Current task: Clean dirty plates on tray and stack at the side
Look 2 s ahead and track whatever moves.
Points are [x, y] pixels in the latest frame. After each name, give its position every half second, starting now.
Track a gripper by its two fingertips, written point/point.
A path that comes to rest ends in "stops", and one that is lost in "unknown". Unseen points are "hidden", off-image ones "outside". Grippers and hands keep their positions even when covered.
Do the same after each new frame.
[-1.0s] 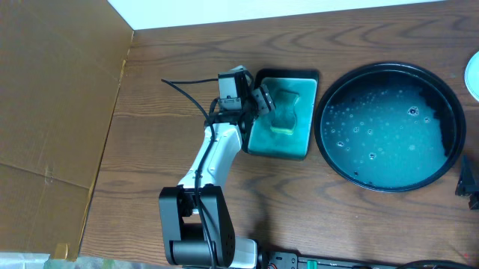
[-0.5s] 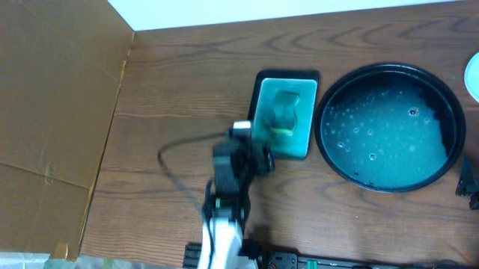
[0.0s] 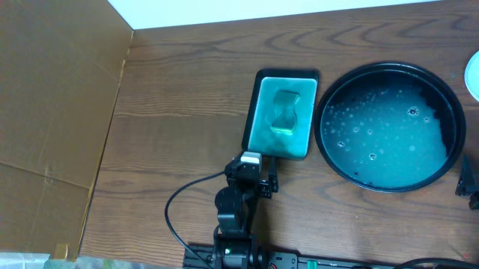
left gripper: [242, 152]/[273, 157] [232, 152]/[264, 152] [228, 152]/[260, 149] stops

